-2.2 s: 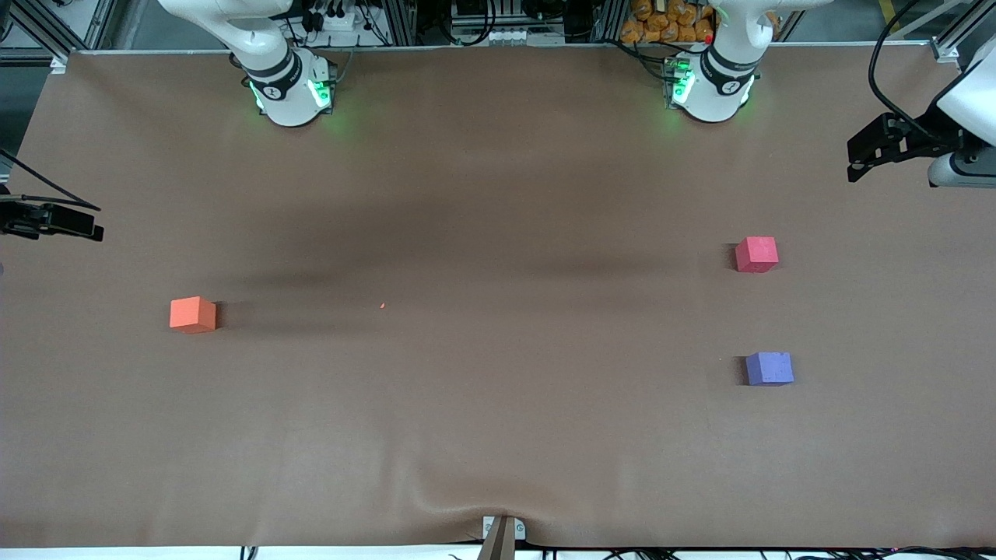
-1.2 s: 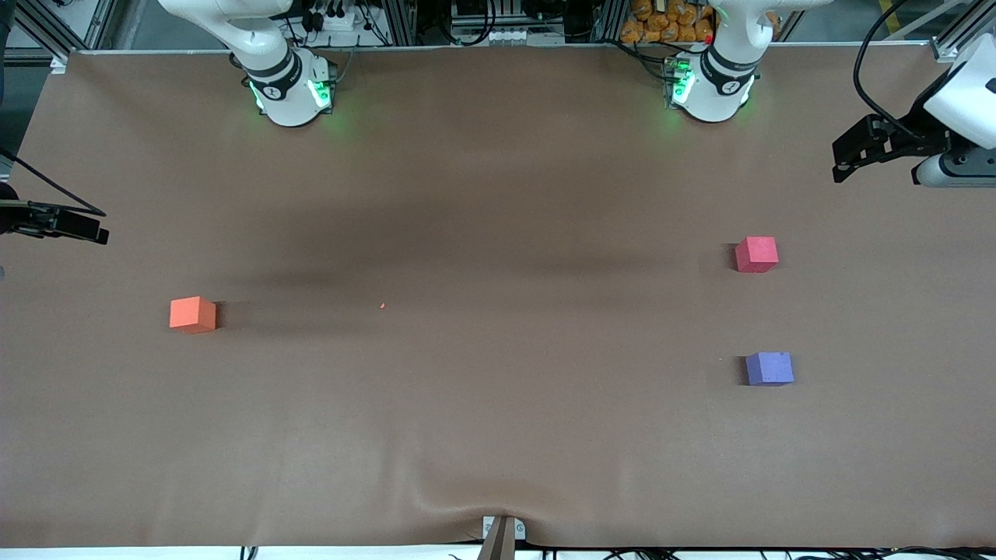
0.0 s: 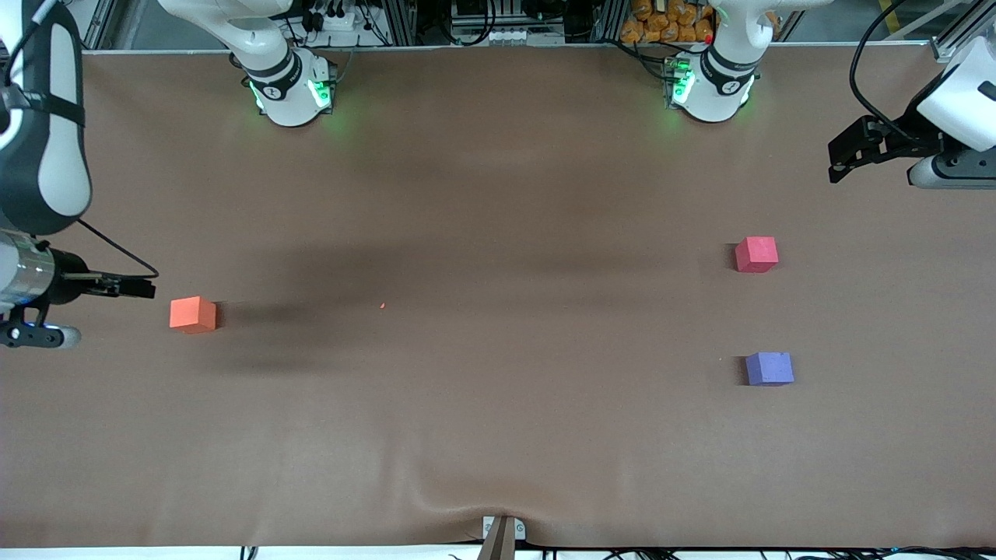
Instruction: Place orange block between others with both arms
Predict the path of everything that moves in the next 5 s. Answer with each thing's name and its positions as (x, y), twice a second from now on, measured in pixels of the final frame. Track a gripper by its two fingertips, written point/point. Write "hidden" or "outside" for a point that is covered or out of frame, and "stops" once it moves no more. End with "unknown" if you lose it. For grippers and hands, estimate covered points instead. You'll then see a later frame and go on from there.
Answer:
orange block: (193, 314) (193, 314) (193, 314) (193, 314) (192, 314) (201, 330) (234, 345) (363, 312) (503, 262) (550, 244) (554, 249)
robot's left gripper: (834, 178)/(906, 179) (832, 178)/(904, 180) (832, 178)/(903, 180) (831, 179)/(903, 180) (831, 180)/(902, 181) (834, 180)/(905, 181) (839, 181)/(910, 181) (842, 186)/(912, 186) (818, 203)/(885, 204) (810, 217)/(875, 219) (810, 224)/(875, 226)
robot's right gripper: (100, 287)/(151, 292) (129, 320)/(177, 321) (159, 339)/(202, 333) (159, 337)/(201, 328) (168, 331)/(204, 323) (171, 341)/(193, 336) (210, 360)/(232, 354) (339, 330)/(363, 330) (498, 258)/(521, 261) (541, 237)/(565, 239) (550, 240)/(571, 250)

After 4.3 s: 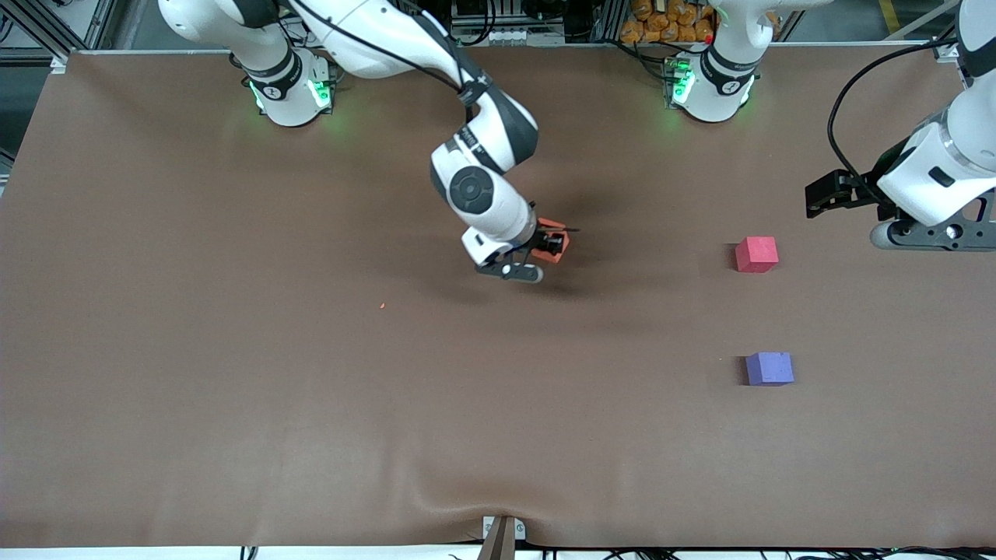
orange block: (548, 241) (552, 246) (557, 251) (560, 255) stops
robot's left gripper: (811, 212)/(877, 214) (813, 221)/(878, 222) (803, 229)/(867, 231) (758, 234)/(817, 240) (708, 236)/(763, 239) (630, 233)/(681, 230) (586, 247)/(630, 233) (551, 269)/(584, 244) (544, 267)/(572, 239) stops
robot's right gripper: (531, 247)/(554, 250) (547, 236)/(571, 240) (545, 243)/(566, 258) (534, 249)/(558, 277) (506, 271)/(531, 301) (418, 285)/(448, 315) (339, 285)/(376, 309) (245, 273)/(292, 282) (162, 271)/(216, 268) (92, 269)/(149, 263) (70, 261)/(130, 255)

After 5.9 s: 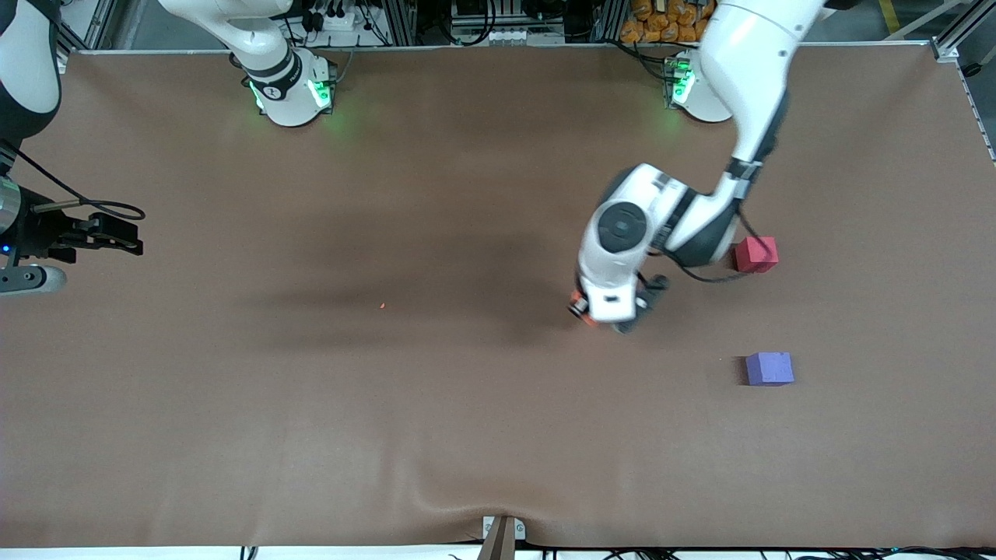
orange block: (590, 306) (679, 344) (734, 355) (755, 348) (771, 338) (782, 323) (785, 311) (770, 311) stops
robot's left gripper: (585, 310)/(601, 291) (676, 352)/(691, 332) (730, 360)/(747, 341) (746, 352)/(765, 336) (769, 346)/(792, 332) (774, 328)/(800, 320) (774, 309)/(801, 305) (761, 311)/(787, 308) (752, 314)/(777, 311) (751, 319)/(792, 314) (794, 332)/(843, 319)
robot's right gripper: (78, 256)/(139, 249) (76, 254)/(137, 247) (76, 254)/(137, 246) (76, 254)/(138, 246) (77, 254)/(138, 246) (77, 253)/(138, 247) (79, 249)/(140, 244) (79, 243)/(140, 237) (80, 235)/(141, 230) (82, 229)/(142, 225) (88, 228)/(147, 224)

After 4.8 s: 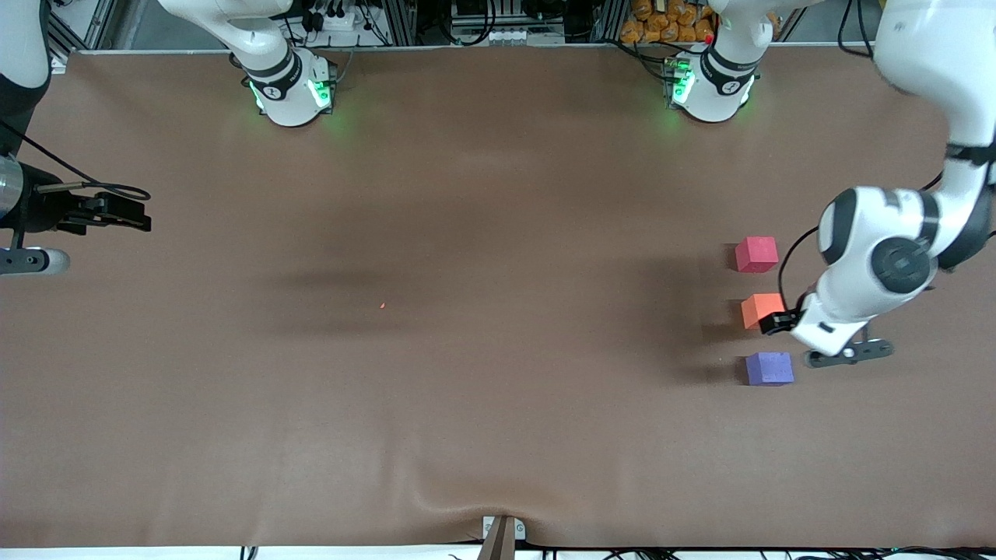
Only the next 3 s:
robot's left gripper: (773, 331)/(820, 322) (813, 322)/(867, 308) (839, 261)/(902, 250) (837, 185)/(905, 180) (855, 155)/(927, 152) stops

